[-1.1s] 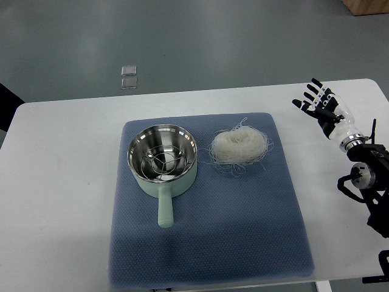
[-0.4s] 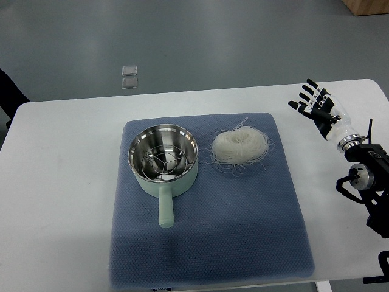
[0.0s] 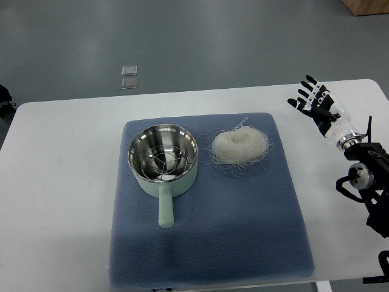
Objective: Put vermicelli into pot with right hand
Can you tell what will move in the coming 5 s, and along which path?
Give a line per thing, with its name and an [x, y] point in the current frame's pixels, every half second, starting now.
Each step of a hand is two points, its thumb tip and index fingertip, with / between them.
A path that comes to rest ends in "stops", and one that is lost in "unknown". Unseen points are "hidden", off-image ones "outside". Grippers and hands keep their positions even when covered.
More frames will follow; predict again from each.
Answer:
white vermicelli bundle: [239, 145] [239, 145] [239, 145] [239, 145] [239, 146] [231, 129] [220, 100] [198, 115] [173, 142] [162, 153] [162, 153]
right robot hand: [289, 101]/[307, 77] [277, 100]/[290, 66] [247, 127]/[238, 83] [252, 142]/[223, 107] [251, 158]/[221, 130] [239, 139]/[214, 116] [224, 104]/[205, 83] [206, 113]/[180, 86] [188, 133]/[150, 98] [195, 112]/[172, 69] [234, 87]/[246, 49]

